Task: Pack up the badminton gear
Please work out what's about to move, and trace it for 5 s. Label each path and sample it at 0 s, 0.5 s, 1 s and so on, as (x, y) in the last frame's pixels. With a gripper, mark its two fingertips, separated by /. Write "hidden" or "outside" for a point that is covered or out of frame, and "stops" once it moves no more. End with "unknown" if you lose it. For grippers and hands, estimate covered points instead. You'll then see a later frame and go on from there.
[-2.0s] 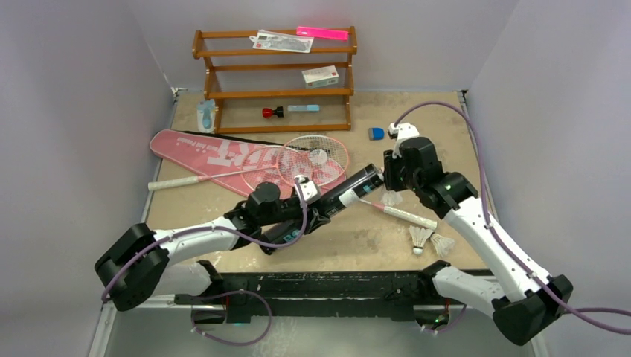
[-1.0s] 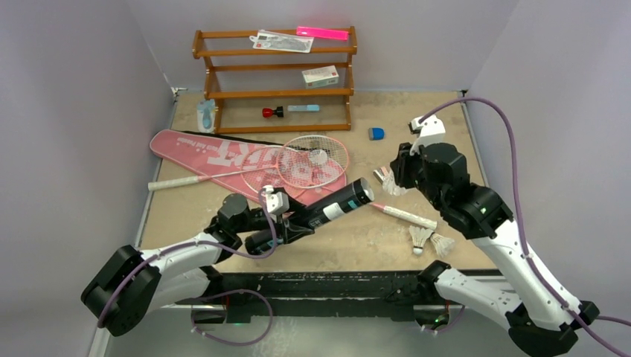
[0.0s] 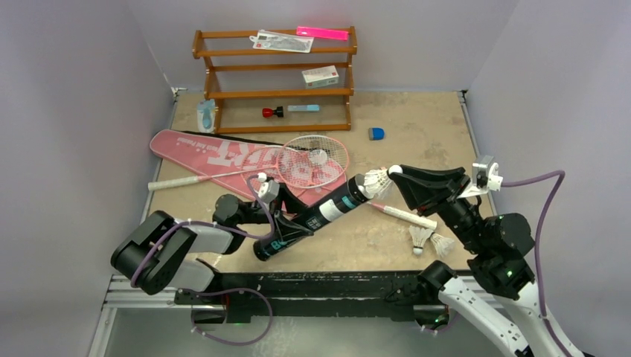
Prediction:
white feather shuttlecock: (381, 180) (376, 180) (373, 181) (368, 184) (366, 188) (364, 188) (364, 185) (364, 181) stops
robot's right gripper: (392, 170)/(397, 165) (386, 168)/(390, 163) (382, 169)/(387, 165) (376, 172)/(380, 167) (371, 175)/(376, 171) (369, 176)/(373, 171) (369, 173)/(373, 168) stops

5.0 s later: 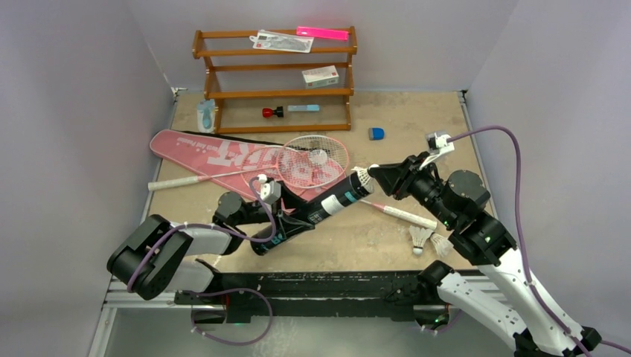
white feather shuttlecock: (364, 178) (362, 180) (363, 190) (368, 192) (368, 193) (368, 193) (365, 195) (362, 200) (360, 205) stops
robot's left gripper: (314, 206)/(315, 225) (312, 206)/(314, 226) (311, 210)/(311, 231) (311, 209)/(311, 230) (311, 209)/(311, 230) (311, 208)/(312, 230) (311, 208)/(312, 229) (311, 212)/(310, 235) stops
robot's right gripper: (369, 169)/(374, 167) (368, 174)/(373, 173) (373, 181)/(378, 179) (381, 189)/(385, 187) (380, 191)/(384, 188) (380, 191)/(385, 188) (376, 192)/(380, 190) (373, 197)/(378, 195) (367, 197)/(371, 195) (358, 200)/(361, 198) (357, 204)/(361, 201)

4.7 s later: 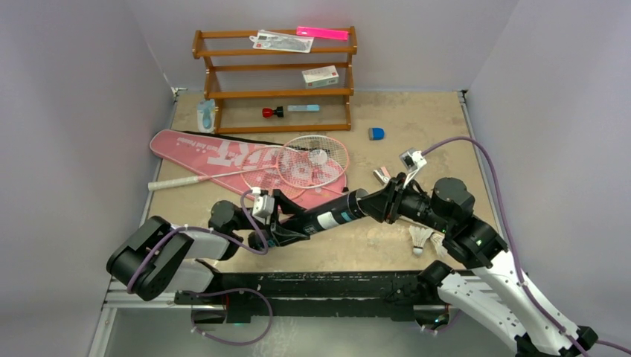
white feather shuttlecock: (355, 204) (358, 207) (360, 210) (360, 211) (358, 210) (357, 209) (358, 209) (357, 210) (356, 212) (356, 206) (345, 185)
robot's left gripper: (312, 214)/(310, 236) (312, 215)/(310, 237) (311, 216)/(309, 238) (311, 215)/(309, 238) (311, 215)/(309, 238) (311, 214)/(309, 237) (311, 214)/(310, 237) (311, 214)/(310, 237) (311, 216)/(309, 239) (311, 212)/(310, 235) (301, 200)/(306, 221)
robot's right gripper: (355, 202)/(359, 199) (365, 201)/(369, 199) (371, 199)/(378, 195) (371, 203)/(376, 200) (362, 201)/(366, 199) (365, 204)/(375, 199) (368, 210)/(376, 206) (367, 209)/(370, 207) (363, 206)/(366, 204) (368, 208)/(379, 203) (383, 213)/(413, 218)

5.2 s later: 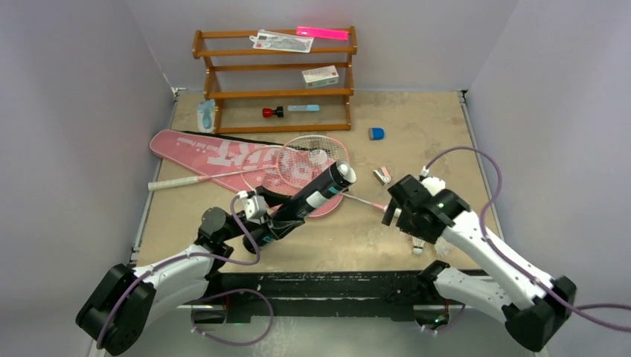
white feather shuttlecock: (339, 176) (338, 176) (337, 176) (337, 176) (337, 177) (338, 177) (338, 178) (338, 178) (331, 170) (321, 162) (319, 159)
white feather shuttlecock: (419, 239) (419, 239) (416, 239) (411, 239) (408, 241) (409, 246) (409, 247) (410, 247) (385, 236) (355, 223) (347, 226)
robot's left gripper: (297, 198)/(304, 219) (296, 201)/(303, 222) (297, 201)/(303, 222) (297, 202)/(303, 222) (297, 202)/(304, 222) (297, 203)/(304, 223) (297, 202)/(303, 223) (297, 203)/(303, 223) (293, 200)/(300, 220) (282, 192)/(294, 210) (284, 194)/(295, 213)
robot's right gripper: (390, 223)/(420, 235) (395, 229)/(422, 242) (402, 224)/(428, 239) (395, 218)/(414, 228) (395, 209)/(416, 218) (403, 239)/(418, 242) (408, 238)/(416, 240) (412, 240)/(412, 240) (391, 218)/(391, 218) (363, 195)/(391, 204) (410, 221)/(436, 239)

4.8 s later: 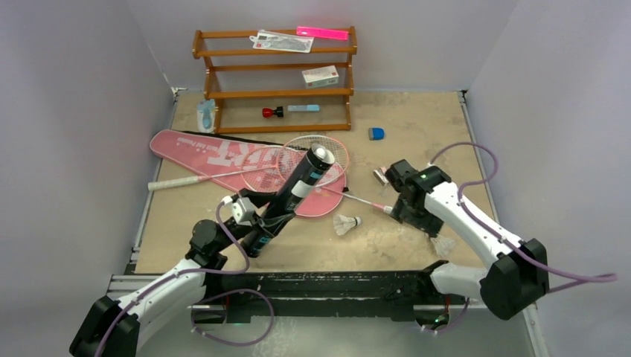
black shuttlecock tube: (289, 199) (291, 200) (293, 200) (293, 200) (293, 200) (293, 201) (294, 201) (295, 202) (297, 204) (301, 209) (303, 212)
white feather shuttlecock: (318, 159) (320, 159) (321, 160) (321, 160) (321, 161) (322, 161) (323, 161) (325, 163) (328, 167) (336, 176) (339, 180)
white feather shuttlecock: (441, 243) (441, 243) (441, 243) (441, 243) (442, 244) (424, 241) (409, 237) (409, 238) (403, 232) (391, 225) (381, 220)
robot's left gripper: (283, 193)/(295, 212) (287, 194)/(296, 213) (288, 194)/(297, 214) (289, 195)/(298, 215) (289, 195)/(298, 215) (289, 195)/(298, 215) (290, 196)/(298, 215) (291, 197)/(299, 216) (293, 199)/(300, 219) (297, 202)/(302, 223) (301, 206)/(306, 226)
robot's right gripper: (403, 222)/(430, 234) (419, 228)/(436, 254) (422, 231)/(425, 257) (435, 216)/(441, 240) (442, 216)/(456, 239) (424, 212)/(434, 237) (422, 190)/(432, 210) (412, 211)/(428, 227) (400, 223)/(412, 234) (394, 216)/(407, 228) (371, 210)/(386, 222)

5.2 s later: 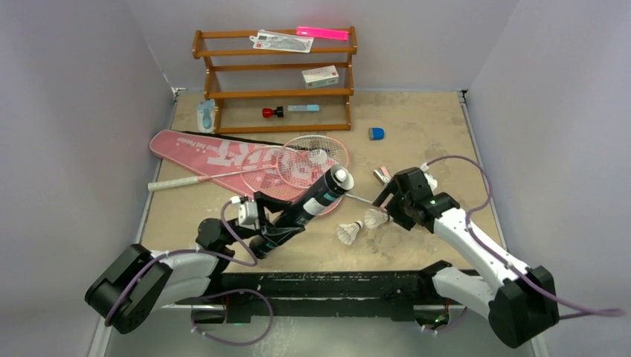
white feather shuttlecock: (378, 218) (379, 221) (380, 223) (380, 224) (381, 219) (382, 207) (380, 227) (380, 236) stops
robot's right gripper: (375, 204)/(394, 219) (392, 217)/(404, 232) (394, 218)/(401, 231) (388, 214)/(395, 224) (391, 210)/(396, 216) (381, 192)/(388, 195) (383, 211)/(390, 216) (385, 222)/(398, 234) (379, 202)/(399, 219) (360, 203)/(371, 218) (356, 207)/(366, 221)

